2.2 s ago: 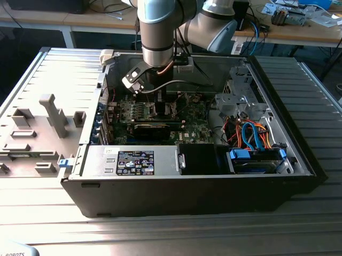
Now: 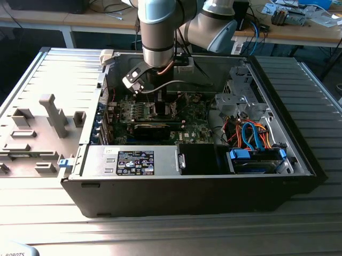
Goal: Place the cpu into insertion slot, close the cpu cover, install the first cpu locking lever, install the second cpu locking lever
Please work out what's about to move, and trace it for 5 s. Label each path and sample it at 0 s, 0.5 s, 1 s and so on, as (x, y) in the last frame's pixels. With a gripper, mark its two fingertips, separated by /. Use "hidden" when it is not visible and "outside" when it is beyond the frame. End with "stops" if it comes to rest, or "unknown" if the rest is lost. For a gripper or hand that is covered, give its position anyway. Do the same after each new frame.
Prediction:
gripper: (162, 117)/(162, 106) (162, 116)/(162, 104) (162, 113)/(162, 105) (162, 111)/(162, 109) (162, 111)/(162, 111) (162, 111)/(162, 111) (162, 111)/(162, 111) (162, 111)/(162, 111) (163, 109)/(163, 109) (166, 108)/(166, 107) (166, 104)/(166, 104)

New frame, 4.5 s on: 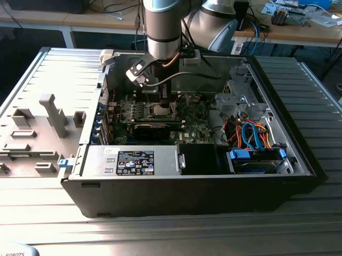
gripper: (166, 108)/(166, 107) (166, 104)/(166, 104) (166, 102)/(166, 102) (166, 100)/(166, 100) (166, 99)/(166, 99) (166, 99)/(166, 99) (166, 99)/(166, 99) (166, 99)/(166, 98) (166, 98)/(166, 98) (167, 95)/(167, 95) (167, 94)/(167, 94)

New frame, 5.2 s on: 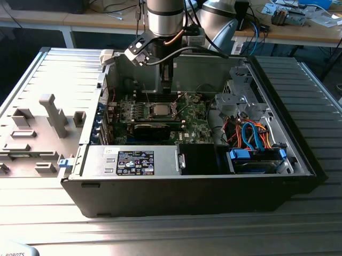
gripper: (167, 94)/(167, 93) (167, 94)/(167, 93) (167, 94)/(167, 93) (170, 94)/(170, 93) (173, 94)/(173, 94) (175, 94)/(175, 94) (177, 94)/(177, 94) (182, 94)/(182, 94) (185, 94)/(185, 94) (189, 94)/(189, 94) (192, 94)/(192, 94)

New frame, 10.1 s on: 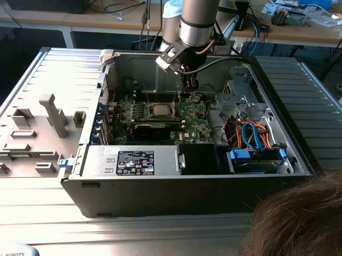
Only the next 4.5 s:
metal CPU cover frame: (176, 101) (175, 101) (173, 102) (165, 106) (162, 108) stops
gripper: (185, 97)/(185, 97) (184, 97)/(184, 97) (182, 97)/(182, 97) (180, 97)/(180, 97) (179, 97)/(179, 97) (178, 97)/(178, 97) (177, 97)/(177, 97) (175, 97)/(175, 97) (173, 97)/(173, 97) (172, 97)/(172, 97)

